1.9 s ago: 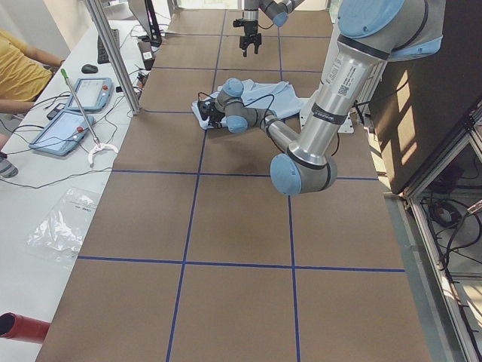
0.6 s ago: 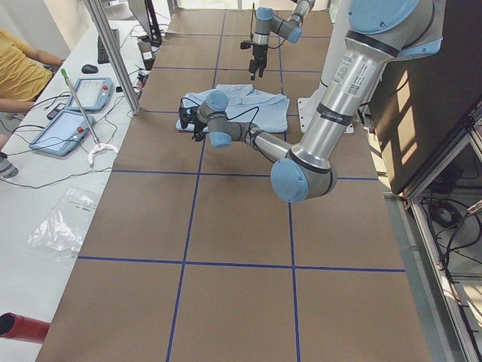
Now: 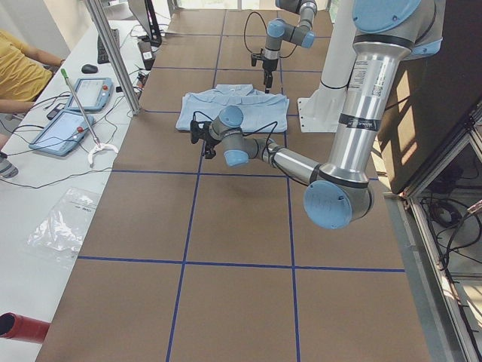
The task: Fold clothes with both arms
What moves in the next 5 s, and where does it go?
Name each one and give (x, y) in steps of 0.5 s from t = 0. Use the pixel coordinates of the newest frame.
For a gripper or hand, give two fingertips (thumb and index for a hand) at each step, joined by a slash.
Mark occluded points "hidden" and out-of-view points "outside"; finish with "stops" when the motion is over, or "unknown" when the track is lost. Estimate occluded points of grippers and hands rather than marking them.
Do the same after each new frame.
robot's left gripper: (204, 155)/(203, 137) (210, 153)/(209, 136) (212, 149)/(212, 132) (213, 149)/(213, 132) stops
robot's right gripper: (267, 94)/(265, 86) (275, 98)/(268, 87) (276, 100)/(269, 87) (276, 102)/(268, 89) (275, 103)/(268, 90) (274, 102)/(266, 90) (270, 95)/(263, 82) (271, 86)/(263, 74) (270, 90)/(262, 77) (269, 98)/(261, 86) (271, 105)/(263, 93)

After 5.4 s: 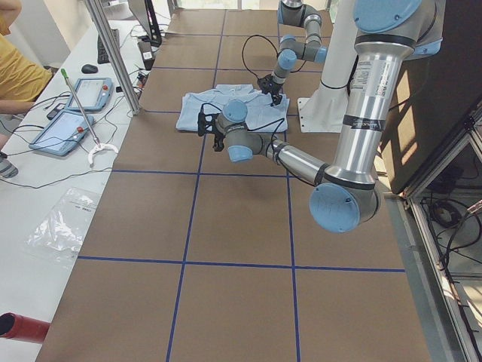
robot's right gripper: (272, 105)/(263, 93) (271, 101)/(263, 89) (271, 96)/(263, 84) (271, 86)/(263, 74) (269, 83)/(261, 71) (260, 88)/(253, 76) (261, 94)/(259, 82) (266, 98)/(273, 90) (266, 97)/(278, 93) (268, 95)/(281, 94) (271, 91)/(284, 91)

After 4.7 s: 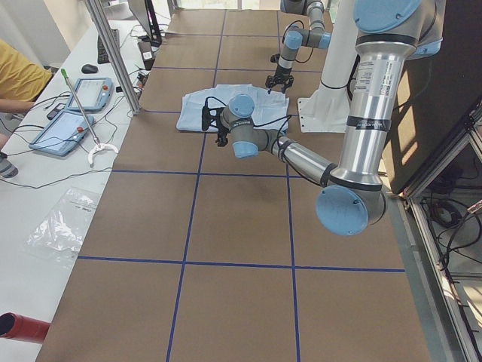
human hand on the right: outside outside outside outside outside (58, 61)/(64, 57) (43, 47)/(49, 39) (27, 33)/(33, 21) (21, 30)/(22, 18) (17, 30)/(11, 16) (17, 29)/(12, 16)
robot's left gripper: (217, 141)/(217, 123) (217, 141)/(217, 123) (216, 141)/(216, 123) (215, 141)/(215, 122) (215, 141)/(215, 122) (215, 141)/(215, 122) (215, 141)/(215, 122) (221, 134)/(219, 115) (254, 129)/(247, 113) (280, 130)/(271, 116) (291, 129)/(282, 118)
robot's right gripper: (269, 93)/(282, 93) (272, 91)/(286, 92) (277, 95)/(291, 96) (280, 96)/(293, 97) (280, 97)/(293, 98) (282, 98)/(291, 99) (285, 99)/(285, 99) stops

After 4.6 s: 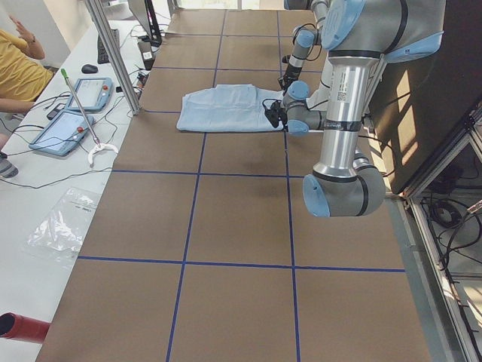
light blue shirt: (233, 109) (233, 109) (233, 109) (233, 109) (233, 109) (230, 109) (224, 108) (218, 107) (214, 107) (211, 107) (209, 107)
human hand on the left: outside outside (14, 23)/(19, 28) (17, 24)/(23, 28) (19, 25)/(28, 28) (21, 26)/(30, 29) (22, 27)/(31, 29) (22, 28)/(30, 31) (21, 30)/(31, 34) (20, 31)/(31, 37) (20, 32)/(31, 38)
human hand on the right: (17, 29)/(10, 16) (17, 29)/(12, 17) (17, 28)/(15, 17) (20, 31)/(25, 26) (24, 34)/(34, 34) (25, 35)/(38, 37) (26, 35)/(38, 37) (25, 35)/(37, 38) (24, 34)/(35, 37) stops
robot's left gripper: (282, 129)/(273, 116) (292, 130)/(283, 118) (291, 130)/(282, 120) (289, 130)/(282, 121) (284, 125)/(284, 124) (274, 116)/(274, 116) (254, 104)/(254, 104) (232, 100)/(232, 100) (217, 101)/(217, 101) (201, 109)/(201, 109) (184, 112)/(184, 112)
robot's right gripper: (284, 96)/(284, 96) (284, 96)/(284, 96) (284, 96)/(285, 96) (285, 96)/(285, 96) (284, 95)/(284, 95) (277, 90)/(277, 90) (266, 83)/(266, 83) (246, 77)/(246, 77) (220, 76)/(220, 76) (196, 85)/(196, 85) (193, 90)/(193, 90)

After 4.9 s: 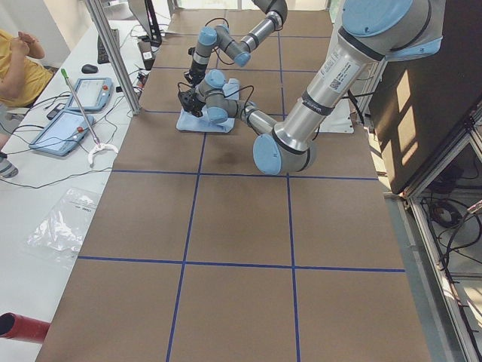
robot's left gripper: (189, 112)/(189, 112) (179, 114)/(179, 114) (177, 117)/(177, 116) (174, 122)/(173, 118) (169, 128)/(166, 118) (181, 135)/(180, 123) (190, 146)/(192, 131) (191, 177)/(198, 160) (182, 207)/(196, 188) (187, 222)/(202, 201) (196, 225)/(209, 203)
robot's right gripper: (193, 89)/(193, 89) (191, 89)/(192, 89) (190, 90)/(190, 90) (185, 89)/(192, 90) (185, 84)/(198, 84) (195, 72)/(206, 68) (208, 53)/(214, 48) (222, 35)/(224, 28) (229, 20)/(230, 13) (237, 14)/(237, 7) (239, 14)/(239, 8)

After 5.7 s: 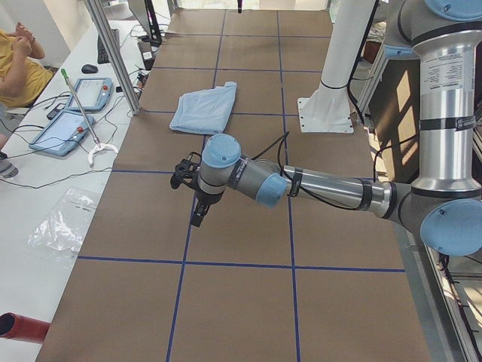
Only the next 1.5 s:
human hand on the left: (20, 35)/(29, 42) (19, 35)/(28, 40) (18, 34)/(28, 37) (20, 32)/(29, 32)
human hand on the right: (17, 29)/(19, 23) (17, 31)/(19, 24) (18, 32)/(21, 24) (22, 31)/(29, 21)

